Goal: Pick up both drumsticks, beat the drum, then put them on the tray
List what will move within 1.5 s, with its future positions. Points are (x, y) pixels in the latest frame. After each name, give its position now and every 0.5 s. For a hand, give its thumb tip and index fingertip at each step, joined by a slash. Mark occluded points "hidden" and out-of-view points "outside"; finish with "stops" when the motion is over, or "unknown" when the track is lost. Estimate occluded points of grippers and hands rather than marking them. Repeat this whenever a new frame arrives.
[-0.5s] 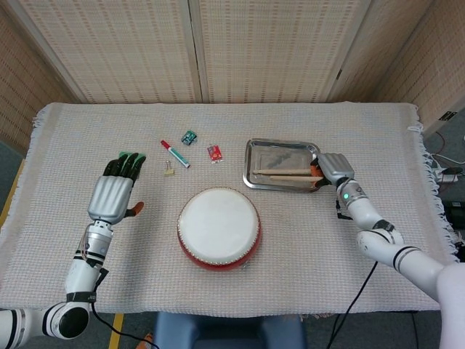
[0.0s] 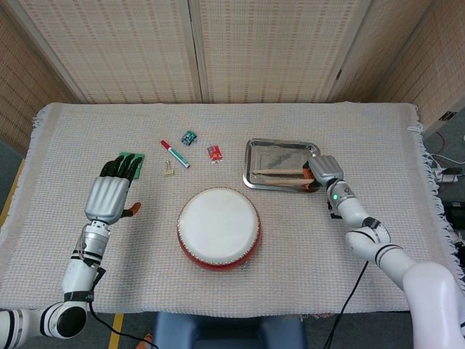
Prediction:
wooden drumstick: (288, 172) (282, 163) stops
left robot hand: (139, 204)/(141, 159) (137, 204)/(137, 158) (110, 214)/(106, 170) (89, 223)/(81, 180)
right robot hand: (305, 185)/(305, 171) (299, 185)/(293, 146) (341, 199)/(341, 155) (375, 211)/(379, 161)

